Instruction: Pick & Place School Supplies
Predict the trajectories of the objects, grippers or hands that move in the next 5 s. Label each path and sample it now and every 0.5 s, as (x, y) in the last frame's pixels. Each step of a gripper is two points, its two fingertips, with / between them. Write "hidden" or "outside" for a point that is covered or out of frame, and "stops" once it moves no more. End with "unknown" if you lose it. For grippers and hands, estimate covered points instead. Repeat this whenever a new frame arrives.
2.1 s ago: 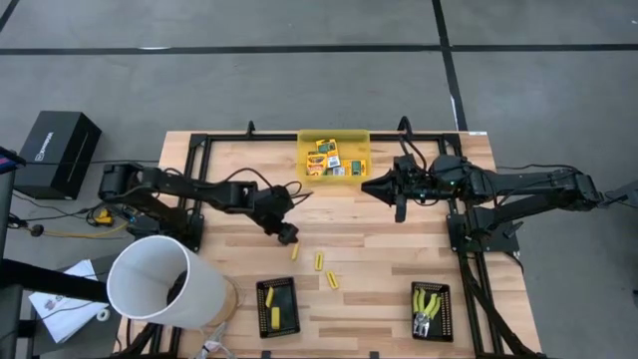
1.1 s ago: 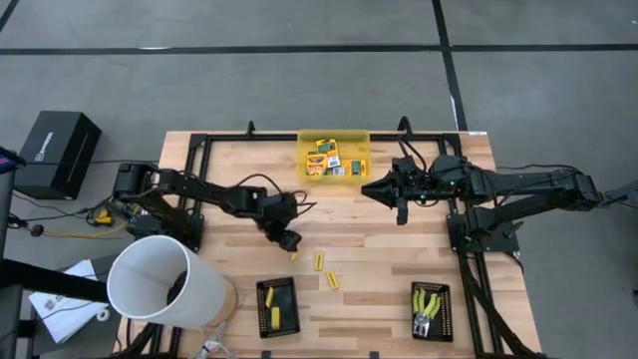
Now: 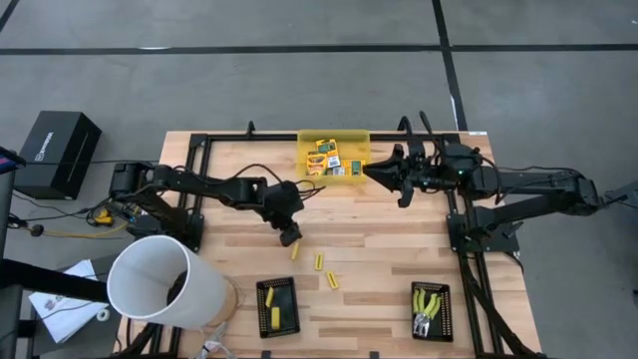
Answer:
yellow eraser: (295, 251) (295, 251) (295, 251) (295, 252) (295, 253) (294, 253) (293, 252) hidden hidden hidden (283, 294)
robot's left gripper: (299, 229)/(302, 237) (298, 232)/(306, 238) (293, 233)/(302, 239) (294, 237)/(303, 243) (291, 240)/(301, 246) (292, 247)/(302, 252) (291, 252)/(297, 254) (299, 243)/(300, 244) (295, 267)/(296, 269) (281, 293)/(281, 294) (283, 291)/(284, 300)
robot's right gripper: (363, 171)/(363, 169) (367, 171)/(366, 168) (372, 182)/(371, 179) (375, 187)/(372, 185) (374, 189)/(372, 186) (374, 185)/(372, 183) (375, 185)/(373, 182) (376, 174)/(374, 171) (376, 169)/(374, 167) stops

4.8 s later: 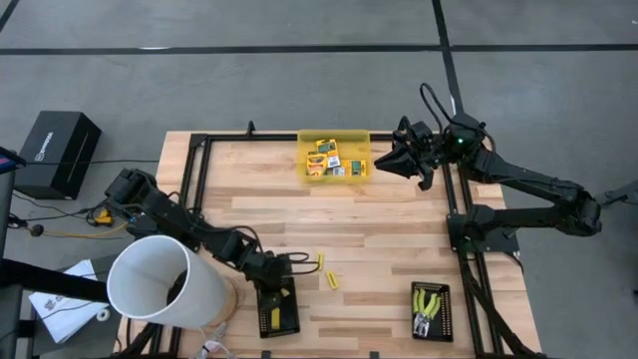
yellow eraser: (282, 289) (283, 302) stops
robot's left gripper: (282, 295)/(283, 298) (284, 289)/(286, 299) (321, 241)/(324, 245) (323, 250)/(323, 250) (319, 259)/(319, 259) (314, 259)/(314, 259) (318, 260)/(318, 260) (318, 262)/(318, 262) (304, 268)/(304, 268) (316, 251)/(316, 251) (320, 248)/(320, 248)
robot's right gripper: (376, 166)/(375, 163) (377, 168)/(375, 165) (383, 151)/(382, 148) stops

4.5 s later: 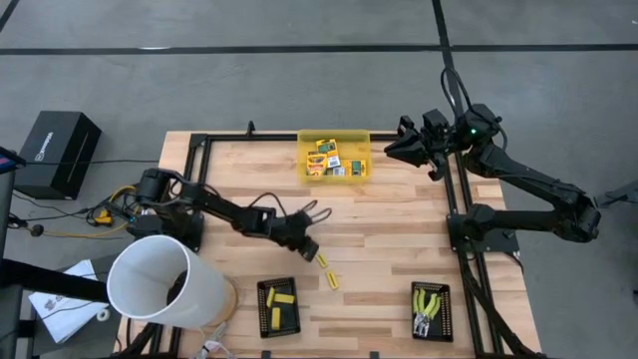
robot's left gripper: (316, 251)/(316, 251) (320, 248)/(320, 248) (318, 255)/(318, 255) (318, 259)/(318, 259) (314, 269)/(314, 269) (313, 274)/(313, 274) (320, 260)/(320, 260) (316, 239)/(315, 249) (317, 240)/(312, 253) (320, 249)/(314, 260) (318, 257)/(311, 268)
robot's right gripper: (386, 153)/(385, 150) (386, 153)/(384, 150) (386, 153)/(384, 150) (386, 153)/(384, 150) (386, 153)/(384, 150) (386, 153)/(384, 150) (387, 152)/(385, 149) (385, 145)/(383, 142) stops

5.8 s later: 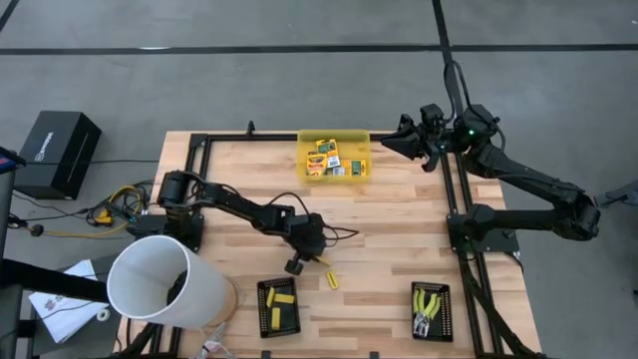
yellow eraser: (322, 260) (316, 246) (288, 263) (280, 297) (277, 305) stops
robot's left gripper: (315, 263)/(314, 264) (314, 241)/(314, 242) (284, 261)/(283, 263) (277, 296)/(276, 297) (279, 292)/(274, 300) (313, 246)/(312, 250) (333, 252)/(333, 252) (333, 259)/(333, 259) (333, 268)/(333, 268) (334, 271)/(334, 271) (341, 244)/(341, 244)

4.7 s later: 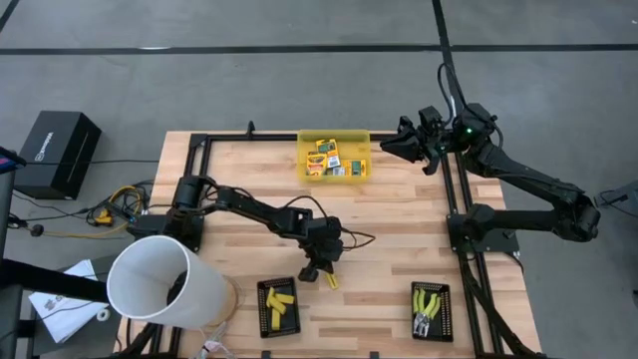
robot's left gripper: (332, 274)/(332, 274) (337, 206)/(337, 206) (301, 164)/(301, 164) (301, 185)/(301, 185) (300, 186)/(300, 186) (301, 187)/(301, 187) (301, 187)/(301, 187) (301, 186)/(301, 186) (301, 180)/(301, 180) (299, 169)/(299, 169) (297, 165)/(297, 165)
robot's right gripper: (382, 147)/(380, 145) (379, 156)/(377, 154) (359, 231)/(359, 231) (334, 258)/(334, 258) (325, 276)/(325, 276) (331, 276)/(331, 276) (332, 276)/(332, 276) (328, 255)/(328, 255) (326, 230)/(326, 230) (337, 240)/(337, 240) (332, 271)/(332, 271)

